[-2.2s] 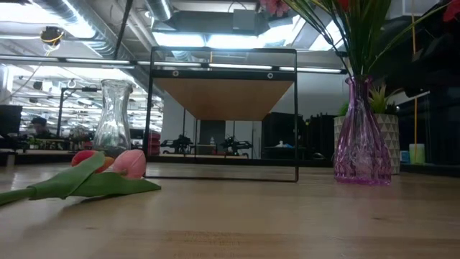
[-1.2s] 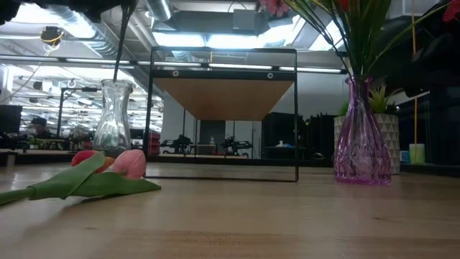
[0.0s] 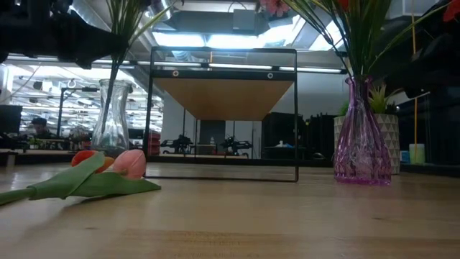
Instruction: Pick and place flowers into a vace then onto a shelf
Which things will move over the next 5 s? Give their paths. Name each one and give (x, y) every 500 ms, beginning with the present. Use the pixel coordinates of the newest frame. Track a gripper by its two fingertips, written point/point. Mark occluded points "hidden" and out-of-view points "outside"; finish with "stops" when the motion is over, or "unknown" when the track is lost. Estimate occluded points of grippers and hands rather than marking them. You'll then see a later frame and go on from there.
purple flower bunch: (122, 37) (124, 48) (125, 56) (124, 56) (117, 58) (115, 58) (113, 58) stops
robot's left gripper: (128, 43)/(127, 41) (129, 44)/(127, 38) (130, 49)/(127, 37) (132, 54)/(131, 43) (112, 67)/(110, 56) (93, 52)/(88, 36) (38, 36)/(37, 7) outside outside outside outside
robot's right gripper: (383, 72)/(383, 72) (383, 71)/(383, 72) (384, 72)/(383, 72) (383, 72)/(383, 72) (383, 72)/(383, 72) (383, 71)/(383, 71) (383, 71)/(383, 71) (383, 71)/(383, 71) (383, 69)/(383, 70) (391, 68)/(391, 68) (395, 68)/(394, 68)

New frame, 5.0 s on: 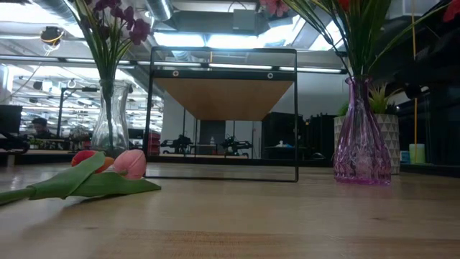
robot's left gripper: outside outside outside outside outside outside outside (66, 56)/(97, 36) (64, 120)/(107, 112) (40, 168)/(87, 172) (33, 205)/(72, 215)

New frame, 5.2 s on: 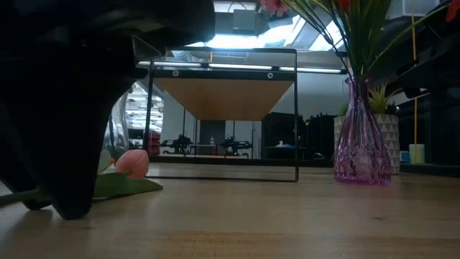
pink tulip: (86, 181) (89, 128) (91, 74) (93, 32) hidden hidden hidden (128, 4) (130, 7) (131, 10) (133, 13)
robot's left gripper: (46, 207)/(73, 215) (51, 199)/(53, 199) (84, 66)/(84, 66) (74, 39)/(74, 38) (93, 29)/(93, 29) outside outside outside outside outside outside
robot's right gripper: (397, 71)/(397, 71) (401, 34)/(400, 35) outside (422, 5)/(421, 6) (408, 16)/(406, 16) (398, 18)/(396, 18) (392, 29)/(391, 30) (392, 36)/(391, 37) stops

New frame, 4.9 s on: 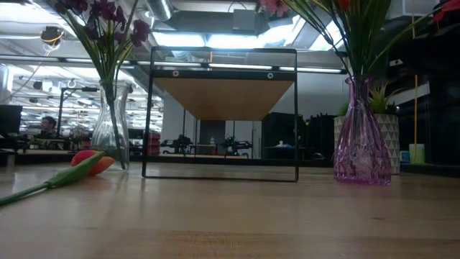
purple flower bunch: (107, 59) (107, 59) (107, 59) (106, 60) (101, 61) (97, 62) (97, 63) (96, 63) (93, 61) (90, 59) (90, 59)
pink tulip: (132, 13) (134, 11) (134, 11) (132, 22) (131, 27) (131, 33) (131, 38) (129, 43) (125, 44) (121, 46) (120, 47)
clear glass vase: (111, 126) (111, 126) (111, 126) (111, 126) (110, 126) (109, 126) (109, 126) (107, 126) (103, 126) (99, 126) (98, 126)
robot's left gripper: outside outside outside (146, 15)/(146, 15) (142, 31)/(142, 31) (139, 28)/(140, 28) (142, 44)/(142, 44) (138, 50)/(142, 49) (127, 54)/(138, 55) (140, 30)/(149, 34) (143, 13)/(151, 18)

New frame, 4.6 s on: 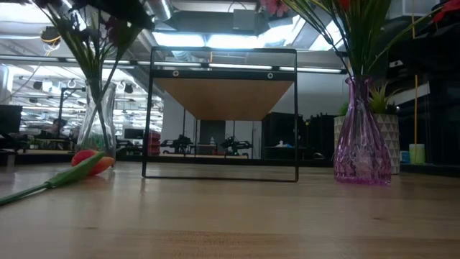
pink tulip: (120, 47) (120, 47) (120, 47) (115, 48) (110, 49) stops
robot's left gripper: (142, 25)/(151, 30) (142, 11)/(150, 15) outside outside outside outside outside outside outside (35, 36)/(36, 36) (32, 47)/(46, 46)

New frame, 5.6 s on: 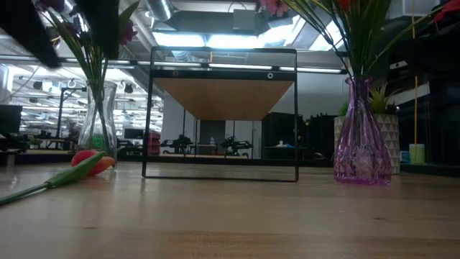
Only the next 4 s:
robot's left gripper: (58, 71)/(108, 63) (47, 133)/(96, 138) (37, 148)/(82, 156) (48, 163)/(91, 166) (45, 182)/(86, 185) (59, 185)/(62, 185) (79, 110)/(80, 109) outside outside

